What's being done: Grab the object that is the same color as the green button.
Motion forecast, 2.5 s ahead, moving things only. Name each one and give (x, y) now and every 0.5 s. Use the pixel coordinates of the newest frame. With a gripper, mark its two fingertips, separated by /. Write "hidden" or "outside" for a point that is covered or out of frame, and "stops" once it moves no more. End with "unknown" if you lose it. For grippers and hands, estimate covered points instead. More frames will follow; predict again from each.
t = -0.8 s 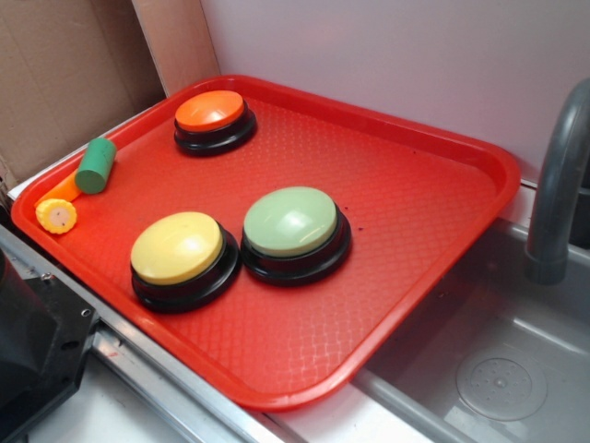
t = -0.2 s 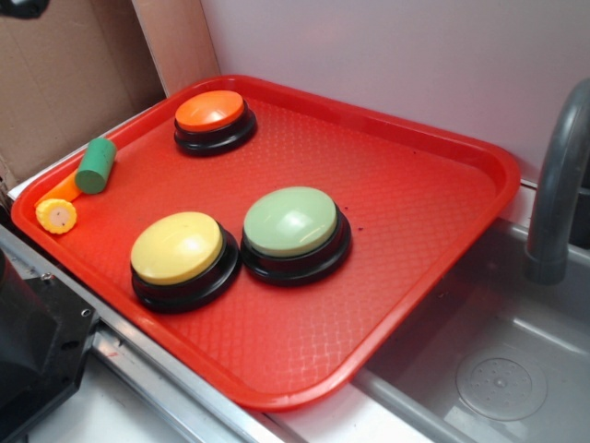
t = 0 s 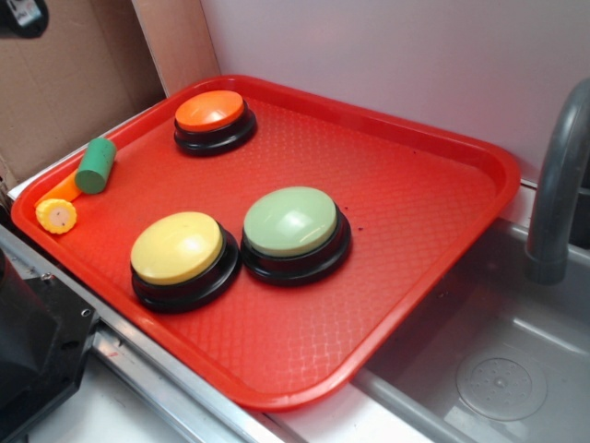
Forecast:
robot's right gripper: outside/(32, 34) outside/(51, 83) (38, 129)/(96, 124) (77, 154)/(133, 150) (96, 159)/(143, 155) (107, 159)/(144, 155)

